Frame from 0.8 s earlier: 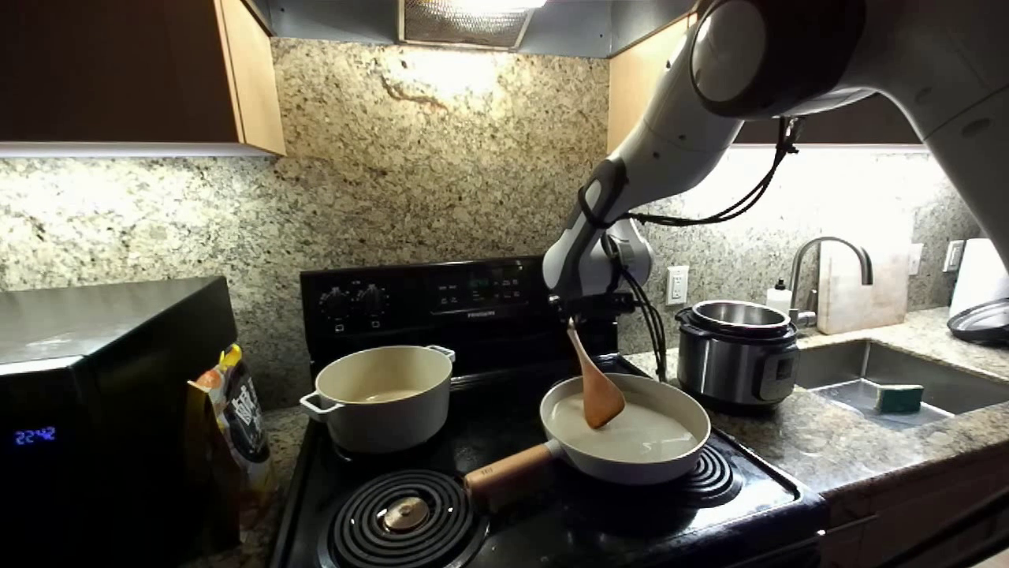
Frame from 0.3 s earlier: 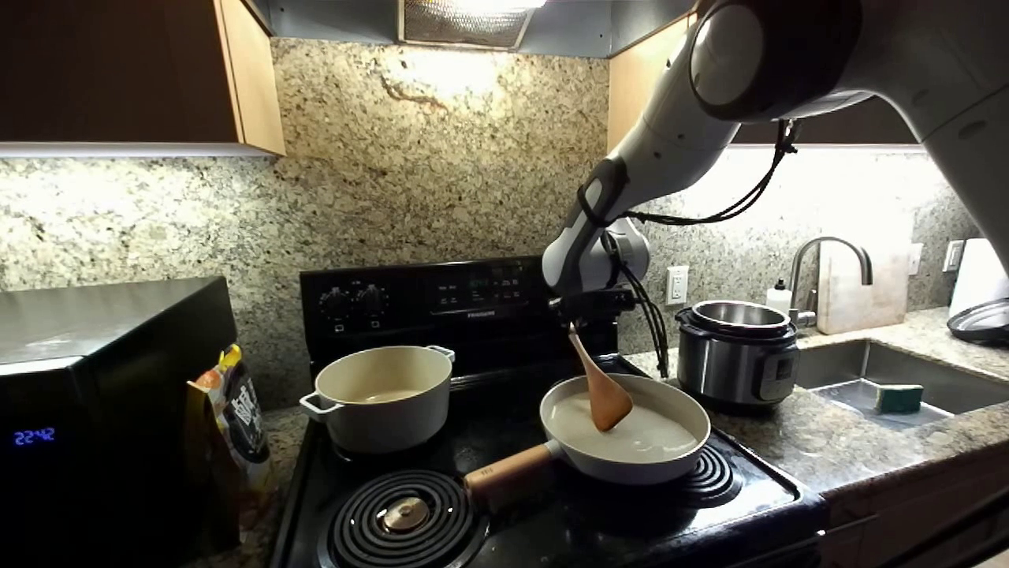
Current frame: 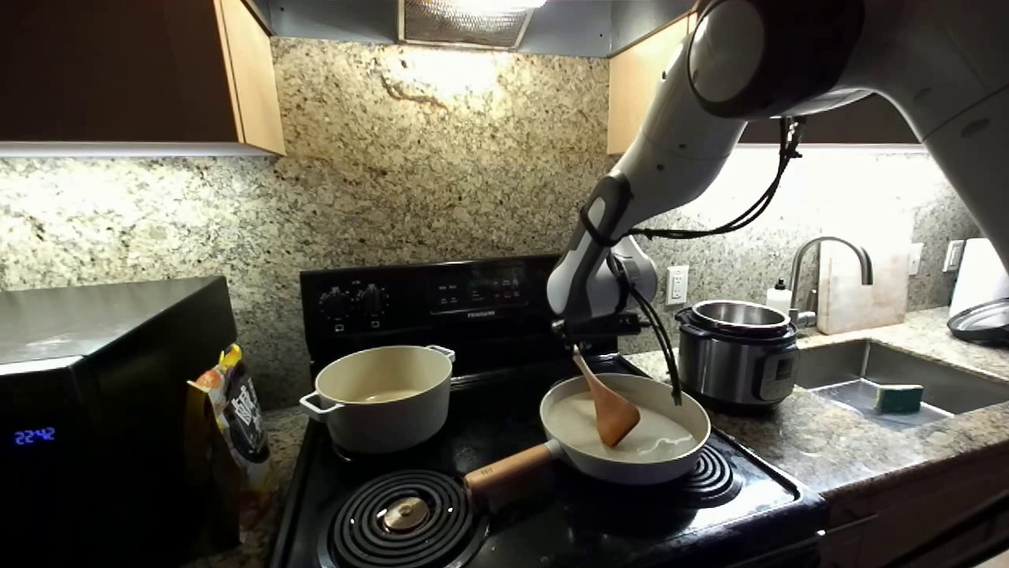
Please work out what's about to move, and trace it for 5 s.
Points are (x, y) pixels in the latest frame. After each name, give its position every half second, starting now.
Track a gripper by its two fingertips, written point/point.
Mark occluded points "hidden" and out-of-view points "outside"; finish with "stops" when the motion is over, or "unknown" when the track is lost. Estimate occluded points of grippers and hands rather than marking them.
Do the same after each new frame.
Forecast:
wooden spoon: (607, 405) (613, 420) (631, 421) (644, 414) (656, 407) (648, 392) (626, 387) (599, 405) (598, 419) (610, 424) (620, 425)
gripper: (580, 354)/(570, 355) (587, 367)/(577, 367) (611, 352)/(600, 352) (637, 342)/(626, 340) (658, 328)/(647, 325) (654, 314)/(643, 311) (629, 308)/(618, 306) (597, 320)/(586, 318) (595, 325)/(584, 324) (624, 334)/(613, 332) (633, 344)/(622, 342)

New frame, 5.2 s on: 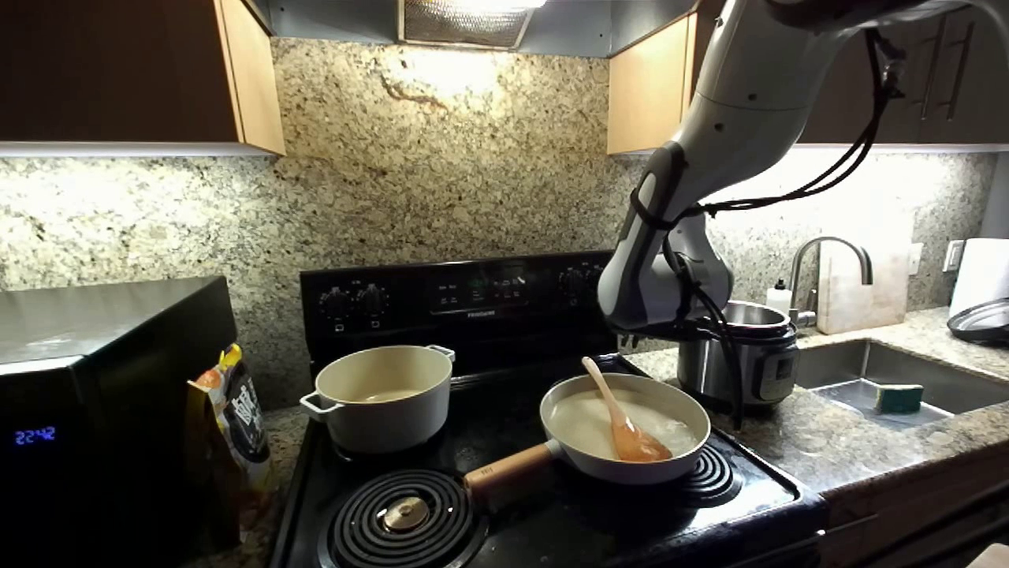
gripper: (632, 345)/(623, 343) (638, 350)/(612, 346) (642, 350)/(606, 344) (642, 350)/(605, 344) (640, 346)/(598, 338) (632, 336)/(591, 328) (642, 339)/(598, 331) (653, 341)/(607, 335) (647, 347)/(599, 342) (648, 358)/(597, 349) (679, 343)/(619, 330)

